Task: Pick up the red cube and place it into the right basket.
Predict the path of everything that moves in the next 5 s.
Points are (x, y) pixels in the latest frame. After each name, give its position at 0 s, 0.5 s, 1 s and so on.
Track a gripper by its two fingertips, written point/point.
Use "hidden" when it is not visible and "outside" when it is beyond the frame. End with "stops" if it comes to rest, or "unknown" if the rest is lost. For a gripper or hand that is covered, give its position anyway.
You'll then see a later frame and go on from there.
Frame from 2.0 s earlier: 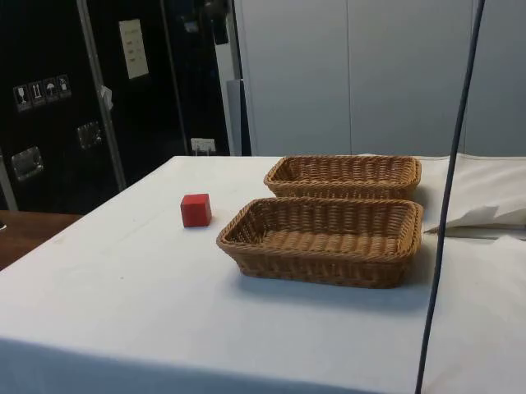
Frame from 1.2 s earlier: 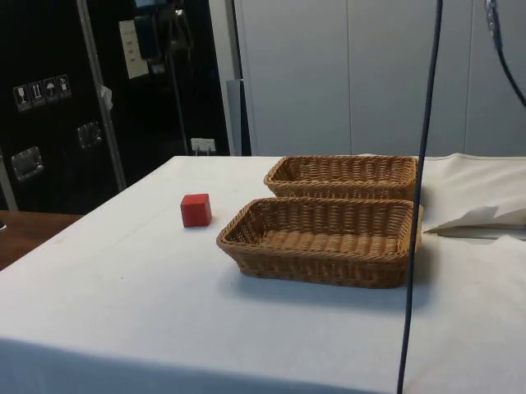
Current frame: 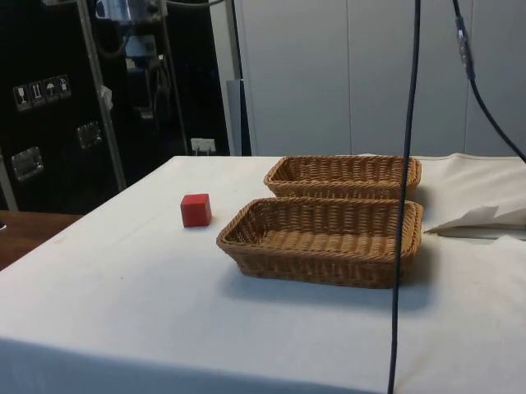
red cube: (196, 210) (196, 210) (196, 210) (196, 210) (196, 210) (196, 210) (196, 210) (196, 211) (201, 198) (214, 172) (229, 147)
black two-finger gripper: (151, 135)/(164, 121) (167, 149)/(176, 135) (178, 176)/(182, 160) (187, 184)/(192, 168) (187, 196)/(194, 179) (187, 203)/(195, 185) (187, 217)/(194, 198) (188, 221)/(193, 207) (193, 209)/(198, 197) (206, 183)/(210, 173) (222, 158)/(225, 149)

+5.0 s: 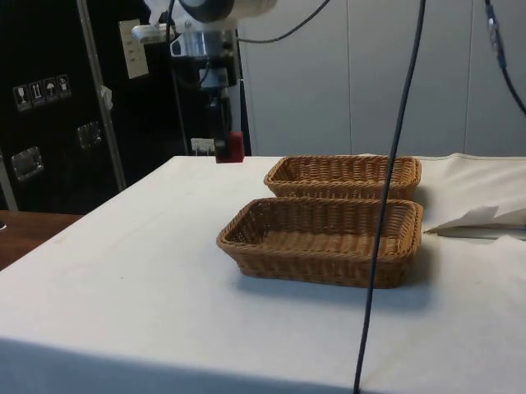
red cube: (229, 147) (252, 135) (274, 132) (297, 136) (315, 140) (334, 163) (336, 173) stops
black two-finger gripper: (222, 158)/(225, 149) (246, 144)/(247, 136) (269, 141)/(270, 134) (293, 144)/(293, 136) (311, 149)/(311, 140) (332, 172)/(330, 162) (334, 179)/(333, 168) (331, 177)/(330, 164) (325, 168)/(324, 153) (308, 150)/(310, 137) (288, 139)/(294, 128)

